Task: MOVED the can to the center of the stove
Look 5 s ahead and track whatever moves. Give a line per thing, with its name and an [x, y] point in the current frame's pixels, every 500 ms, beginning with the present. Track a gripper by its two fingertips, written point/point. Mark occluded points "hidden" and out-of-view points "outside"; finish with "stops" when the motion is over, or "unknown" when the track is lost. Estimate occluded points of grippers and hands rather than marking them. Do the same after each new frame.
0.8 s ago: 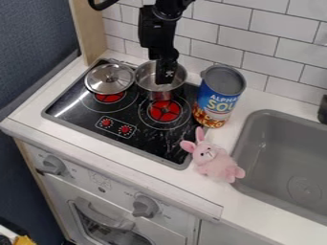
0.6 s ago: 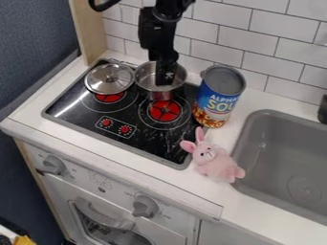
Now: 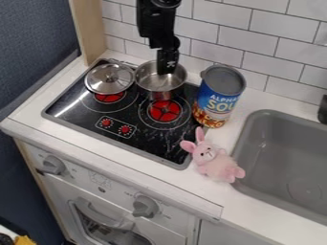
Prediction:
blue alphabet soup can: [218, 96] [218, 96] [218, 96] [218, 96] [218, 96] [208, 98] [191, 102] [168, 104] [145, 101] [126, 94] [119, 92]
black robot gripper: [166, 74]/[164, 72] [220, 80]/[218, 77] [258, 93]/[256, 89] [267, 111]/[266, 107] [250, 107]/[250, 103] [233, 117]/[232, 113] [214, 115]/[213, 111] [195, 112]/[194, 108] [173, 105]/[172, 101] [153, 95]/[152, 92] [146, 89]/[144, 85]

